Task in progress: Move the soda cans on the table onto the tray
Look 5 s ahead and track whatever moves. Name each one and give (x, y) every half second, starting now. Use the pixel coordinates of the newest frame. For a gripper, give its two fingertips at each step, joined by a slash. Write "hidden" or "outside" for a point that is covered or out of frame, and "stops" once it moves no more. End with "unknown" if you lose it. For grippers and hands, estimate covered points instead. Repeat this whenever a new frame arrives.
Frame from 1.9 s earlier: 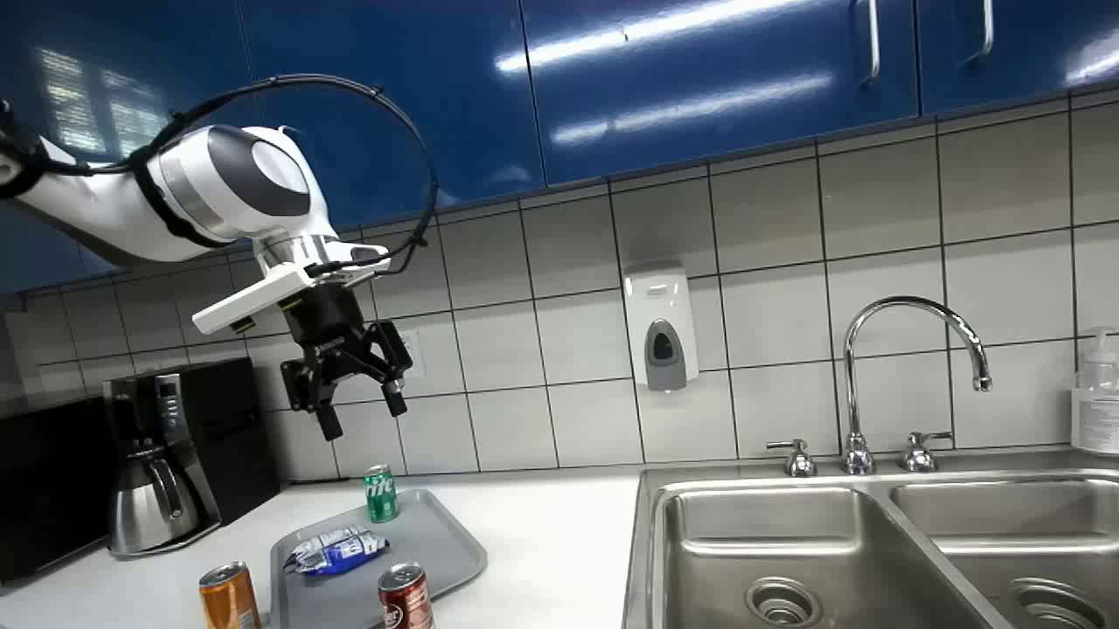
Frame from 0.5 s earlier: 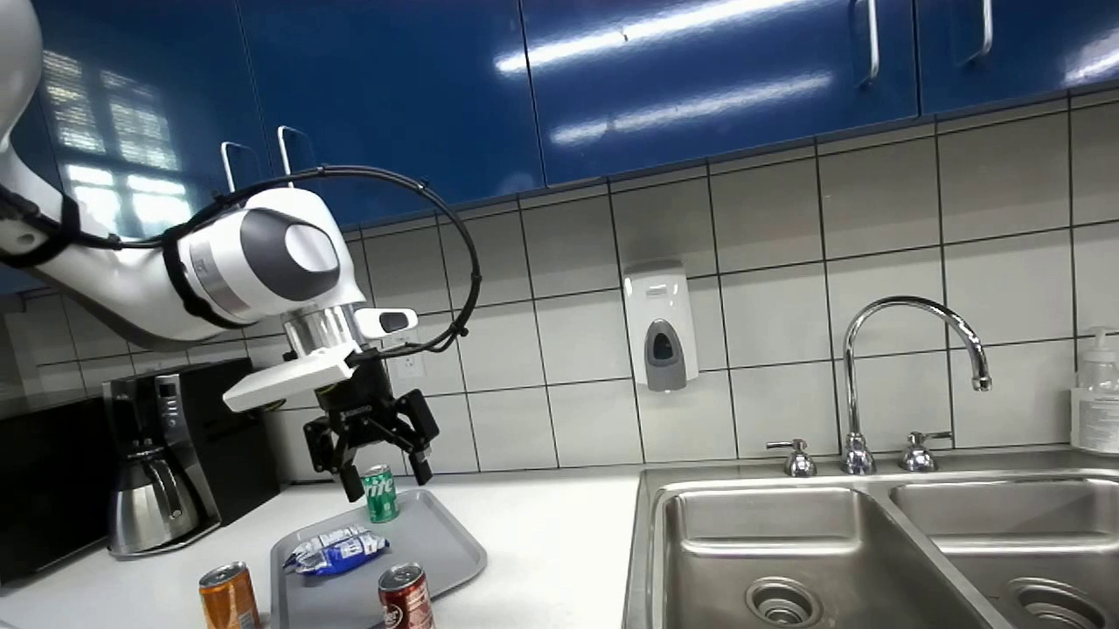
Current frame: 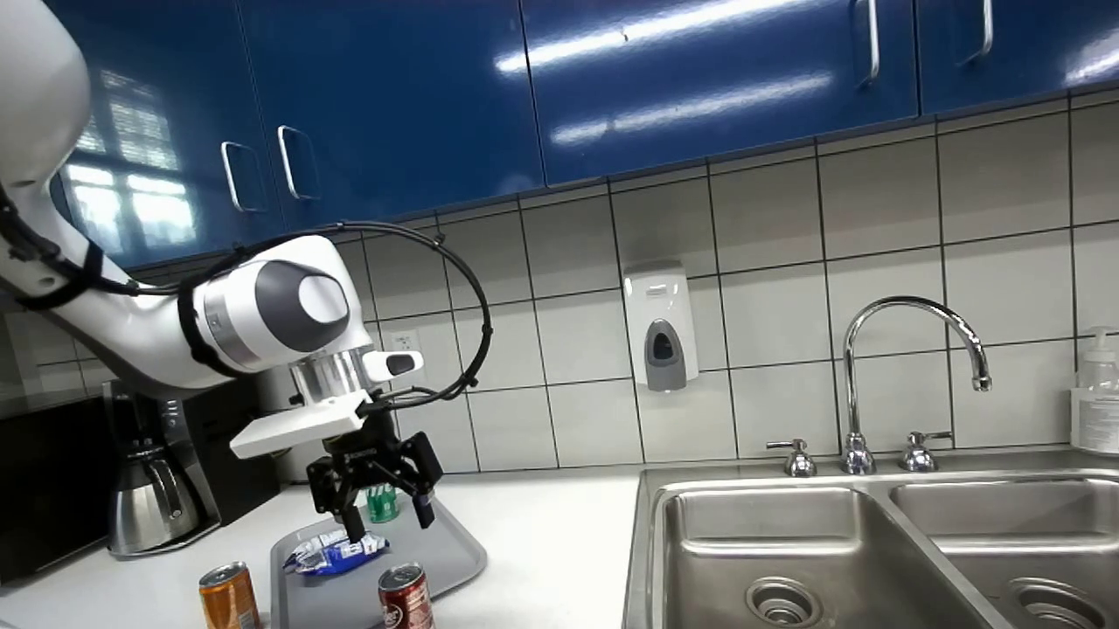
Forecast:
red soda can: (407, 606) (407, 606) (407, 606) (407, 606) (407, 606) (409, 603) (414, 582) (417, 554) (427, 544) (435, 538) (441, 536)
gripper: (428, 523)/(362, 540) (432, 568)/(365, 586) (441, 591)/(374, 611) (440, 601)/(374, 622) (437, 608)/(382, 625) (437, 606)/(393, 619) (440, 580)/(398, 592) (441, 551)/(402, 563) (449, 541)/(413, 552) (457, 537)/(422, 547) (468, 525)/(419, 540)

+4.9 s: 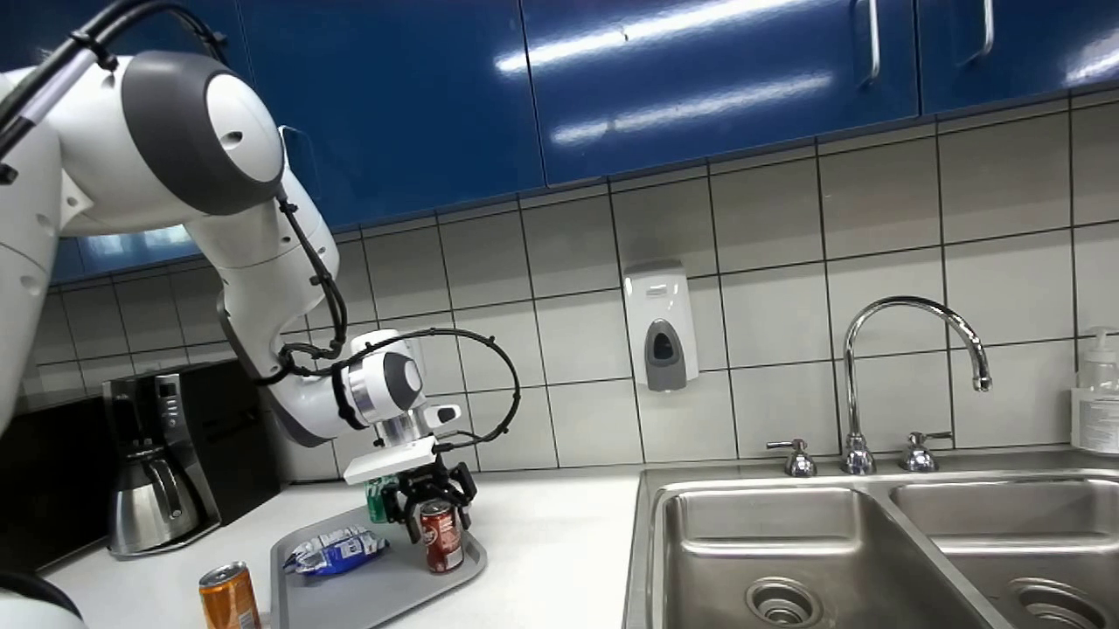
gripper: (467, 527)/(420, 541) (466, 518)/(419, 532) (453, 486)/(405, 501) (415, 477)/(363, 493) (367, 482)/(312, 499) (331, 491)/(272, 512) (355, 478)/(297, 499) (371, 483)/(310, 498) (352, 491)/(289, 503) (331, 494)/(265, 510) (303, 506)/(233, 526)

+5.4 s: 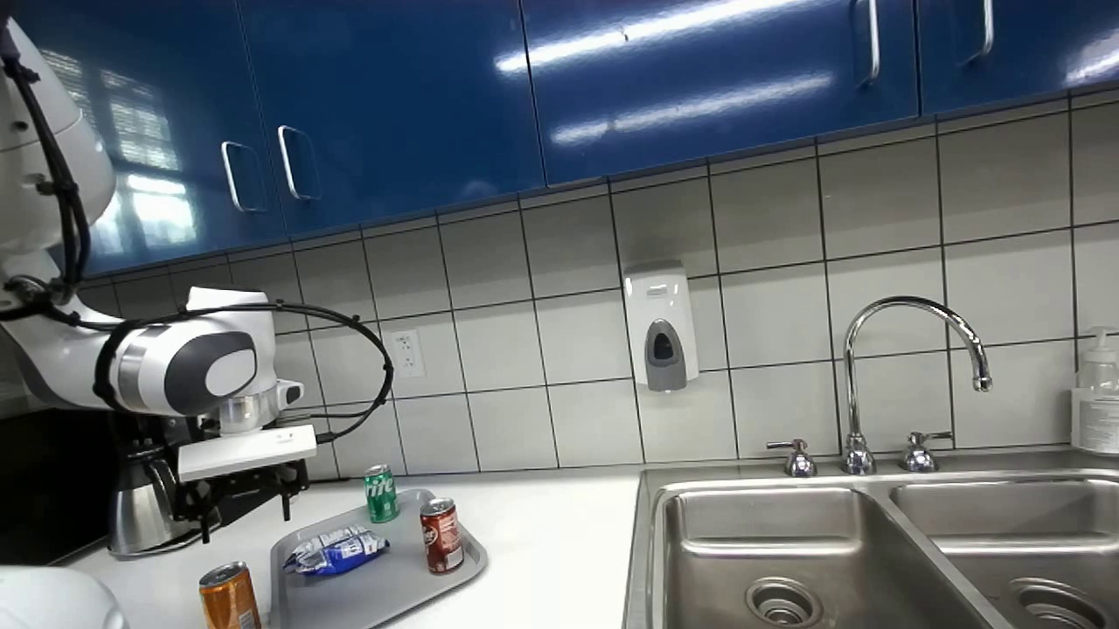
orange soda can: (231, 606) (231, 606) (231, 606) (231, 606) (231, 606) (231, 606) (230, 606) (229, 606) (230, 599) (231, 582) (232, 559)
gripper: (285, 516)/(212, 539) (264, 533)/(189, 559) (258, 557)/(182, 589) (262, 565)/(190, 604) (258, 572)/(186, 613) (259, 575)/(189, 617) (253, 584)/(199, 616) (251, 586)/(205, 614) (253, 579)/(208, 605) (255, 565)/(210, 590) (255, 540)/(209, 562)

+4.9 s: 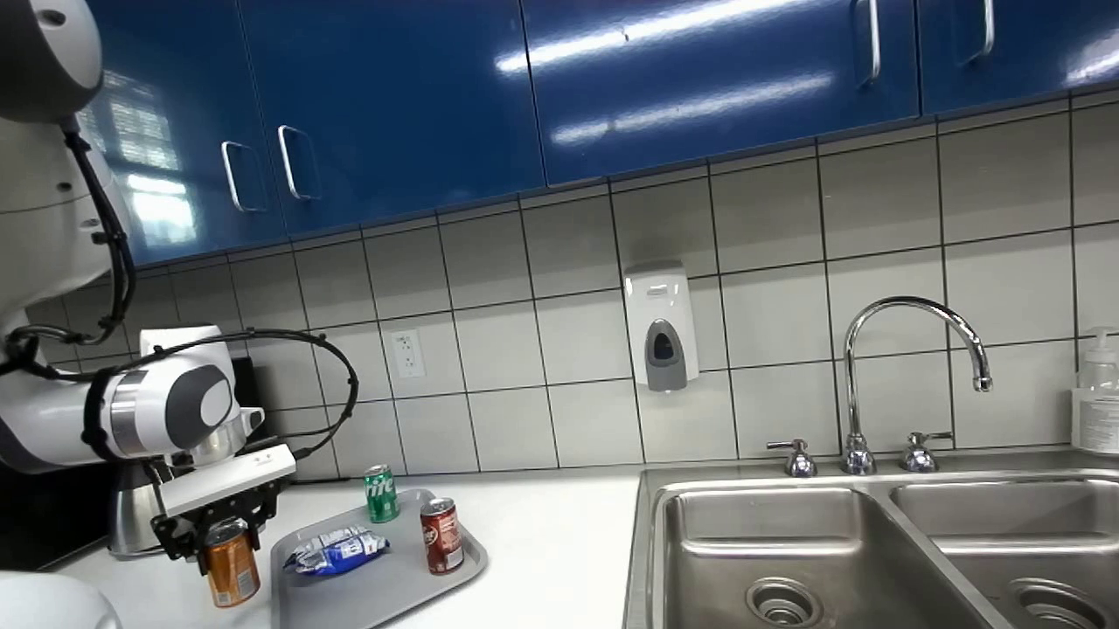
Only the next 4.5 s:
orange soda can: (229, 564) (241, 545) (258, 546) (277, 552) (295, 555) (301, 554) (309, 572) (318, 575) stops
gripper: (254, 547)/(208, 570) (263, 527)/(219, 548) (282, 530)/(238, 551) (299, 536)/(256, 558) (316, 538)/(274, 560) (323, 537)/(281, 560) (325, 540)/(282, 563) (333, 530)/(269, 563) (335, 514)/(272, 545) (332, 499)/(269, 531)

